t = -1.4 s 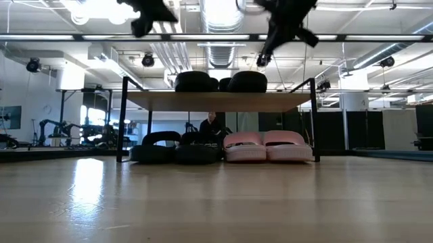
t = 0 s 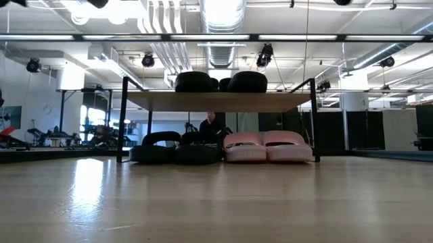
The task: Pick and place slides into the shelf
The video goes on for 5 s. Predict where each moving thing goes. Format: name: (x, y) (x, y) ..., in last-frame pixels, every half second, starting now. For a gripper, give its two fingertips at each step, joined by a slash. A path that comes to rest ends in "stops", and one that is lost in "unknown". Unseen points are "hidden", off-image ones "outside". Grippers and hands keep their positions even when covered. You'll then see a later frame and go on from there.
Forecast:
robot's left gripper: outside outside (94, 10)/(94, 10) (97, 13)/(97, 12) (99, 15)/(99, 15) (102, 19)/(102, 19) (105, 34)/(105, 34) (103, 32)/(103, 32) (105, 43)/(105, 42) (108, 49)/(108, 48) (99, 38)/(99, 38)
robot's right gripper: outside outside outside (348, 9)/(348, 9) (347, 21)/(346, 21) (341, 25)/(341, 25) (336, 42)/(336, 43) (341, 46)/(341, 46) (349, 45)/(349, 45) (347, 50)/(347, 51) (347, 49)/(347, 50)

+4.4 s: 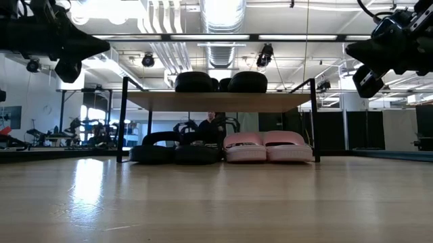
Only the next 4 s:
robot's left gripper: (108, 49)/(108, 48) (99, 38)/(99, 38) (98, 47)/(98, 47) stops

